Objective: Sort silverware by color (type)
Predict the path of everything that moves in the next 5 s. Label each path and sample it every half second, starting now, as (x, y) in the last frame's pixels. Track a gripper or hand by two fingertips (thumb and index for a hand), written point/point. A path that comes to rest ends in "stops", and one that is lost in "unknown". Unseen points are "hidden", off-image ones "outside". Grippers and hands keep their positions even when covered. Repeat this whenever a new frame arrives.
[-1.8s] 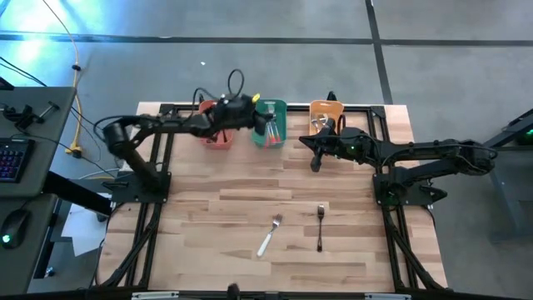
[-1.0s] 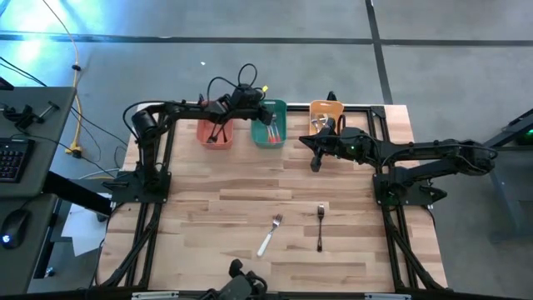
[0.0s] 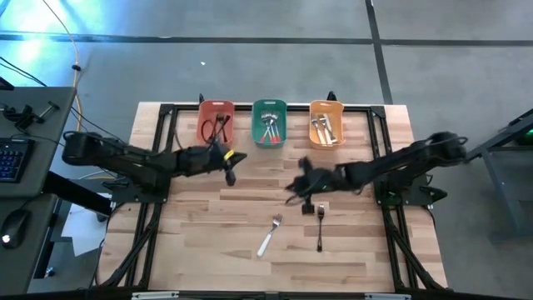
white-handled fork: (269, 236) (269, 236) (269, 236) (269, 234) (276, 210) (280, 194) (281, 192) (282, 190) (286, 174) (295, 136) (305, 98)
robot's left gripper: (247, 154)/(247, 155) (241, 162)/(241, 162) stops
robot's right gripper: (285, 188)/(285, 188) (280, 230)/(276, 222) (272, 236)/(269, 230) (273, 232)/(271, 228) (281, 213)/(281, 213) (283, 191)/(283, 191) (279, 199)/(281, 194) (284, 195)/(286, 191) (288, 195)/(288, 194) (292, 181)/(292, 181) (323, 126)/(323, 126)

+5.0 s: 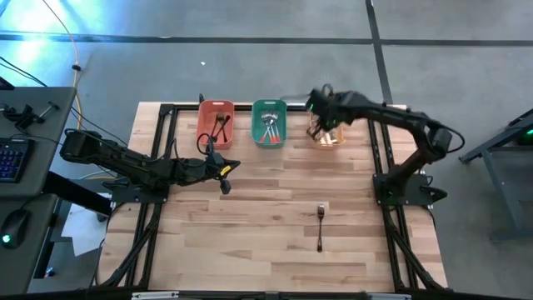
white-handled fork: (305, 98) (315, 113) (324, 126) stops
black fork: (320, 227) (320, 227) (320, 227) (320, 227) (320, 227) (320, 225) (315, 221) (313, 217) (313, 217) (302, 206) (276, 187)
robot's left gripper: (240, 163)/(241, 163) (240, 163)/(240, 163) (240, 163)/(240, 163) (241, 165)/(241, 165) (241, 165)/(241, 165) (241, 166)/(241, 166) (243, 171)/(243, 172) (244, 183)/(244, 184) (244, 183)/(244, 183) (246, 181)/(247, 181) (251, 187)/(251, 188)
robot's right gripper: (323, 126)/(323, 126) (327, 129)/(327, 129) (324, 123)/(329, 121) (319, 146)/(320, 145) (323, 204)/(328, 201) (317, 218)/(323, 214) (301, 211)/(302, 210) (297, 205)/(298, 204) (307, 211)/(311, 206) (298, 203)/(298, 202) (270, 185)/(270, 185)

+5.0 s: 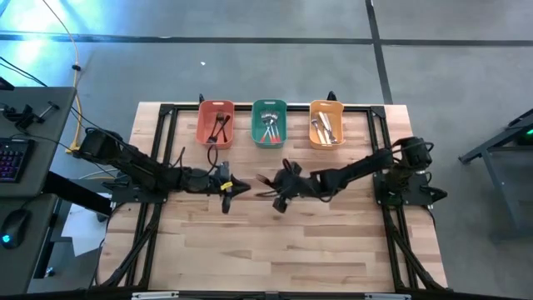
black fork: (276, 187) (262, 179) (259, 179) (255, 178) (247, 163) (222, 125) (216, 122) (216, 124) stops
robot's left gripper: (251, 187)/(251, 188) (252, 182)/(252, 190) (258, 176)/(258, 187) (260, 179)/(260, 181) (254, 165)/(254, 165) (225, 124)/(225, 124) (215, 122)/(215, 122) (214, 122)/(216, 123) (228, 129)/(228, 130) (225, 158)/(225, 158) (217, 163)/(217, 163)
robot's right gripper: (270, 185)/(270, 185) (255, 174)/(255, 174) (252, 178)/(252, 178) (252, 178)/(252, 178) (255, 166)/(256, 159) (270, 148)/(270, 147) (275, 143)/(276, 143) (280, 145)/(280, 145) (282, 151)/(282, 151) (302, 156)/(302, 156) (324, 156)/(324, 156)

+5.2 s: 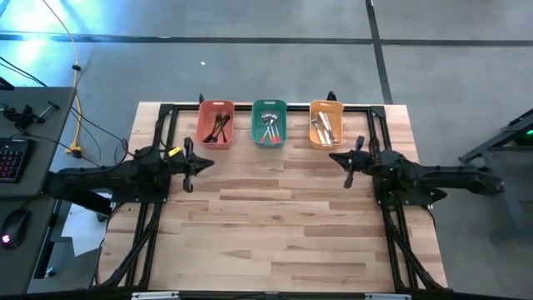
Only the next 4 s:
human hand: outside outside outside outside outside outside (0, 242)/(10, 227) (0, 231)/(9, 217) (0, 231)/(10, 217)
robot's left gripper: (214, 163)/(214, 163) (210, 162)/(210, 162) (208, 151)/(208, 151) stops
robot's right gripper: (329, 155)/(329, 155) (336, 152)/(336, 152) (337, 145)/(337, 145) stops

